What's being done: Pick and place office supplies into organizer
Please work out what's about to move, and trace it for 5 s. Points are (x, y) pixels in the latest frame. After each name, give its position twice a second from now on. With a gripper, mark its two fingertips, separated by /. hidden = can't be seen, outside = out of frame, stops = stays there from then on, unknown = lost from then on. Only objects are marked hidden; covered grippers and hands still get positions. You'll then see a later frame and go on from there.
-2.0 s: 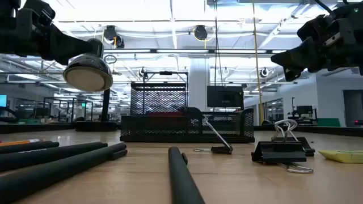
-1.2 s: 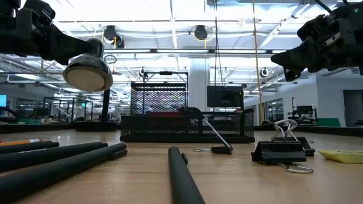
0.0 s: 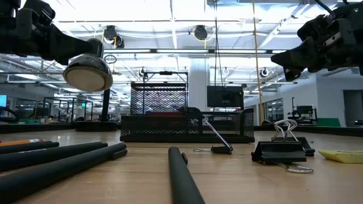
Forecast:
robot's left gripper: (94, 47)/(94, 46) (94, 47)/(94, 46) (94, 47)/(94, 46) (94, 47)/(94, 46) (94, 44)/(94, 42) (94, 46)/(93, 44) (90, 24)/(89, 21) (64, 3)/(65, 0) outside (5, 100)/(9, 99) (19, 101)/(39, 97)
robot's right gripper: (272, 80)/(272, 80) (272, 80)/(272, 80) (272, 80)/(272, 80) (272, 80)/(272, 80) (272, 78)/(272, 78) (271, 77)/(271, 77) (271, 51)/(271, 51) (270, 52)/(270, 52) (265, 59)/(265, 60) stops

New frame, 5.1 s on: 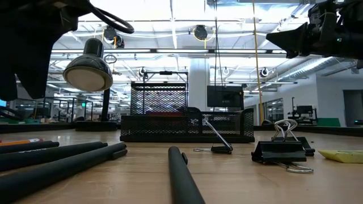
orange pencil: (11, 143) (11, 143) (11, 143) (11, 143) (15, 144) (22, 145) (29, 143) (39, 113) (102, 49) (158, 8) (183, 29)
robot's left gripper: (12, 102)/(40, 97) outside/(21, 152) outside/(30, 156) outside/(27, 172) outside/(23, 174) (14, 173)/(19, 173) (45, 156)/(46, 156) (78, 108)/(79, 107) outside outside (198, 1)/(198, 0)

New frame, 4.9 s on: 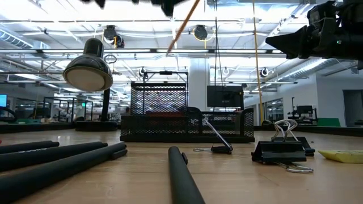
orange pencil: (185, 23) (176, 45) (180, 73) (173, 81) (162, 89) (160, 94) (159, 98) (162, 100) stops
robot's left gripper: outside (187, 24)/(186, 24) (193, 51)/(193, 51) (183, 70)/(183, 69) (175, 70)/(175, 69) (174, 78)/(174, 77) (175, 79)/(175, 77) (188, 70)/(190, 66) (98, 47)/(102, 39) outside outside

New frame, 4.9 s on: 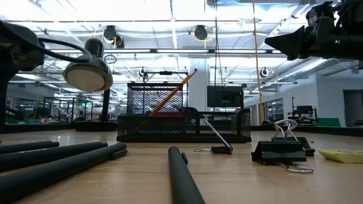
orange pencil: (0, 142) (0, 142) (0, 142) (1, 143) (8, 142) (45, 59) (93, 9) (132, 15) (167, 32) (180, 57) (167, 72)
robot's left gripper: outside outside outside outside (12, 150)/(12, 150) (91, 52)/(91, 51) outside outside (211, 17)/(211, 17) (197, 30)/(197, 30) (178, 54)/(178, 54)

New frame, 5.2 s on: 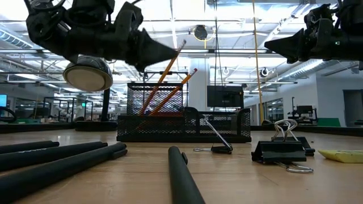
orange pencil: (162, 78) (158, 101) stops
robot's left gripper: (178, 54)/(178, 54) (182, 79)/(182, 78) (183, 79)/(183, 77) (183, 67)/(187, 62) (176, 51)/(181, 51) (140, 61)/(143, 55) (146, 53)/(146, 56) (111, 13)/(111, 13) (85, 21)/(85, 21) (83, 28)/(83, 28) (75, 20)/(75, 20)
robot's right gripper: (264, 64)/(264, 64) (264, 65)/(264, 65) (263, 66)/(263, 66) (263, 66)/(263, 66) (263, 66)/(263, 66) (263, 67)/(263, 67) (264, 68)/(264, 69) (264, 69)/(264, 69) (265, 67)/(265, 67) (270, 61)/(270, 61) (274, 54)/(273, 54)

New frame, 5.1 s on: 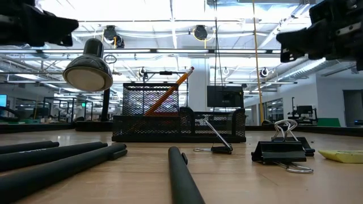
black binder clip: (295, 143) (295, 143) (295, 143) (295, 143) (295, 143) (295, 143) (295, 143) (291, 139) (286, 134) (281, 129) (220, 51)
robot's left gripper: (78, 23)/(78, 23) (80, 36)/(80, 36) (82, 18)/(81, 17) (95, 30)/(94, 30) stops
robot's right gripper: (275, 48)/(274, 48) (273, 51)/(272, 51) (280, 57)/(275, 60) (289, 106)/(267, 114) (281, 127)/(262, 132) (291, 130)/(270, 135) (288, 153)/(269, 154) (284, 156)/(264, 156) (282, 153)/(271, 153) (273, 139)/(272, 139) (216, 56)/(216, 56)

